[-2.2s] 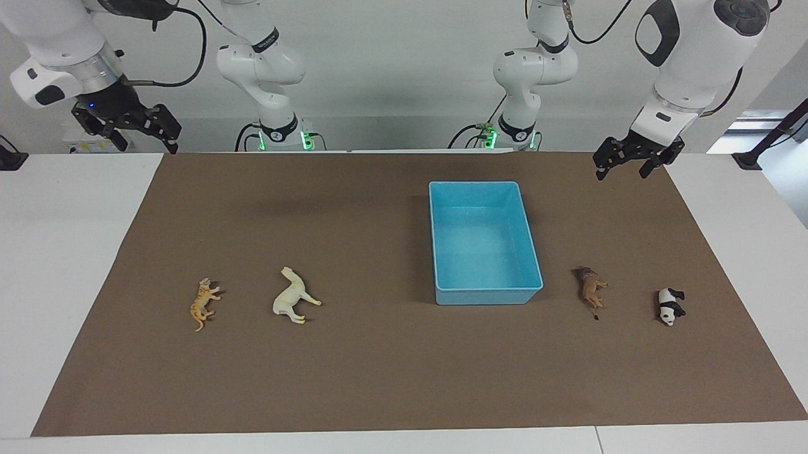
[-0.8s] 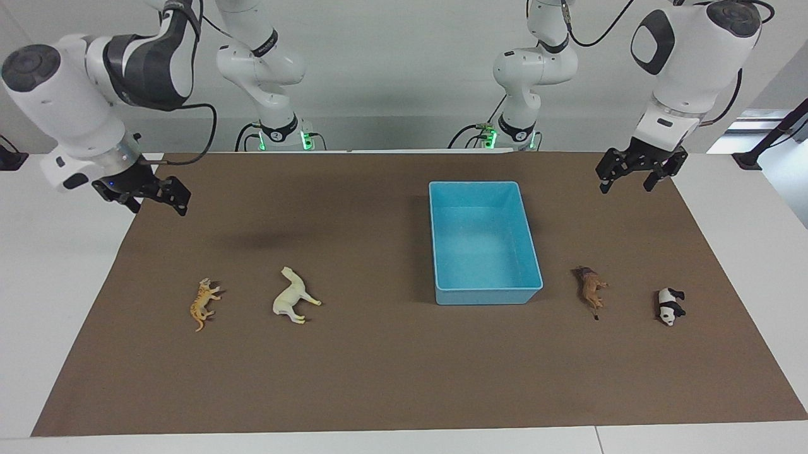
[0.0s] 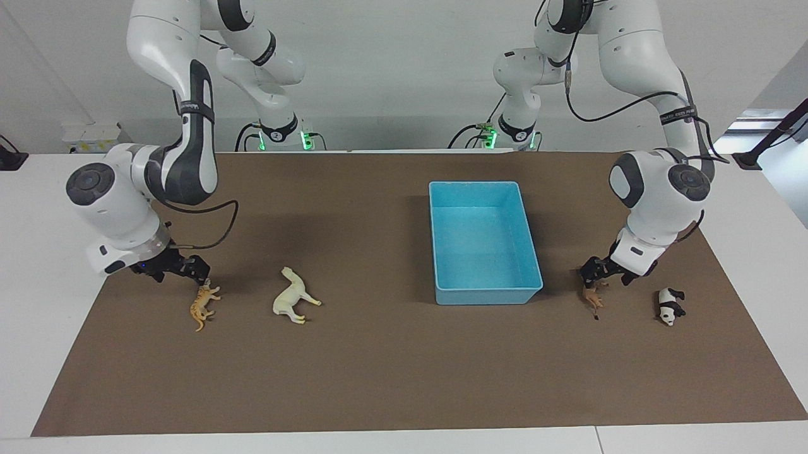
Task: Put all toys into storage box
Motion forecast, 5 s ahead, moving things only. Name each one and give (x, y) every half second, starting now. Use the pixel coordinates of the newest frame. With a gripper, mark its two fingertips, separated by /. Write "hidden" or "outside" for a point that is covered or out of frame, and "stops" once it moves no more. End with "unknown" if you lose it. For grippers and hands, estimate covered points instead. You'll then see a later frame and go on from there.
orange toy tiger: (203, 301) (203, 302) (202, 304) (202, 306) (201, 306) (192, 293) (180, 269) (173, 251) (212, 244) (330, 220) (402, 207)
brown toy lion: (591, 288) (591, 288) (591, 288) (591, 288) (594, 289) (600, 288) (588, 278) (544, 257) (501, 250) (495, 262) (492, 269)
robot's left gripper: (590, 286)/(625, 283) (591, 293)/(626, 291) (586, 288)/(620, 287) (584, 288)/(618, 288) (587, 292)/(608, 291) (594, 291)/(605, 291) (602, 278)/(614, 276) (502, 255)/(513, 250) (503, 253)/(528, 242) (576, 262)/(611, 255) (641, 270)/(679, 271)
robot's right gripper: (162, 281)/(201, 284) (175, 300)/(213, 302) (182, 304)/(218, 306) (196, 306)/(214, 307) (198, 305)/(211, 306) (179, 283)/(194, 283) (167, 251)/(183, 252) (167, 247)/(183, 247) (194, 247)/(211, 249) (318, 225)/(334, 228) (418, 208)/(433, 210)

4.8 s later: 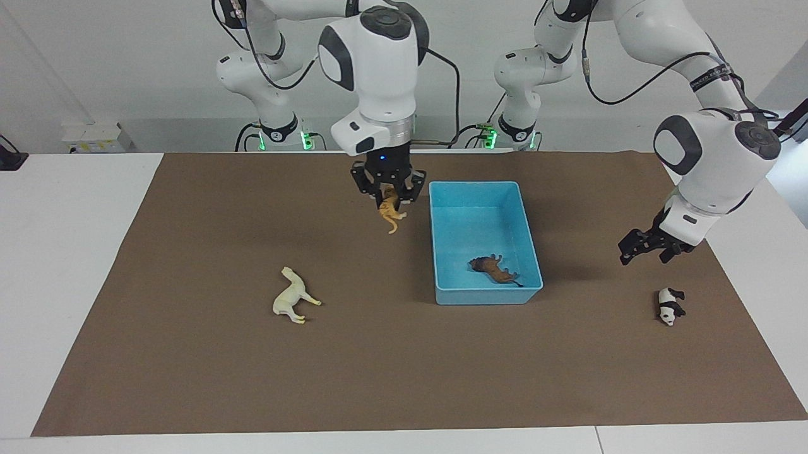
orange toy tiger: (390, 208) (418, 210) (475, 257) (452, 250) stops
cream toy horse: (292, 296) (292, 296) (292, 296) (292, 296) (292, 296) (292, 296) (292, 298) (292, 299) (291, 288) (297, 258) (345, 228)
black and white toy panda: (670, 306) (670, 306) (670, 306) (670, 306) (669, 306) (667, 306) (654, 305) (630, 290) (563, 264) (526, 269) (512, 273)
robot's left gripper: (626, 262)/(663, 259) (647, 282)/(683, 285) (666, 294)/(705, 299) (669, 300)/(709, 306) (658, 307)/(697, 314) (656, 311)/(683, 315) (644, 310)/(666, 312) (619, 294)/(641, 290) (546, 269)/(567, 261) (506, 264)/(533, 252) (521, 271)/(554, 255)
robot's right gripper: (379, 209)/(395, 211) (451, 217)/(465, 219) (466, 232)/(492, 236) (408, 230)/(446, 244) (286, 283)/(321, 304) (274, 292)/(305, 309) (268, 297)/(299, 312) (274, 303)/(301, 315) (277, 296)/(293, 303) (275, 262)/(294, 269) (340, 224)/(360, 232)

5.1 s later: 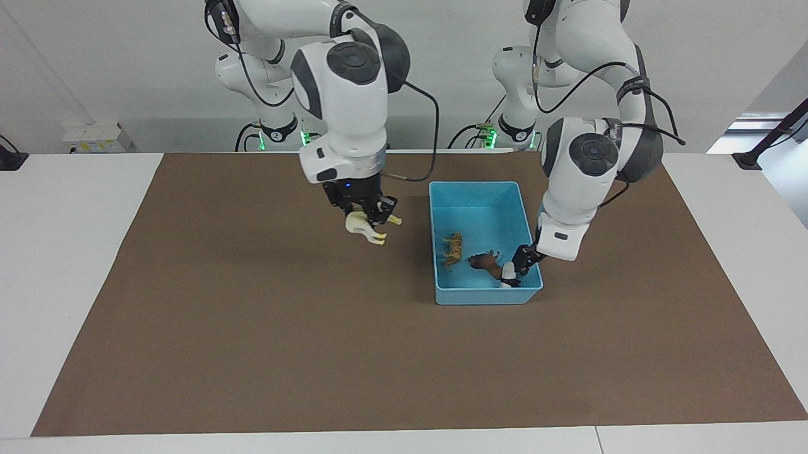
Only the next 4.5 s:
cream toy horse: (366, 219) (466, 199) (483, 231) (468, 245) stops
robot's left gripper: (542, 273)/(576, 259) (604, 246)/(644, 239) (602, 225)/(642, 219) (599, 211)/(640, 205) (596, 196)/(636, 191) stops
robot's right gripper: (374, 215)/(393, 223) (451, 202)/(469, 207) (471, 229)/(496, 236) (443, 228)/(478, 242) (292, 259)/(327, 277) (186, 263)/(230, 266) (130, 214)/(177, 212) (135, 169)/(181, 167) (135, 163)/(180, 160) (119, 167)/(167, 167)

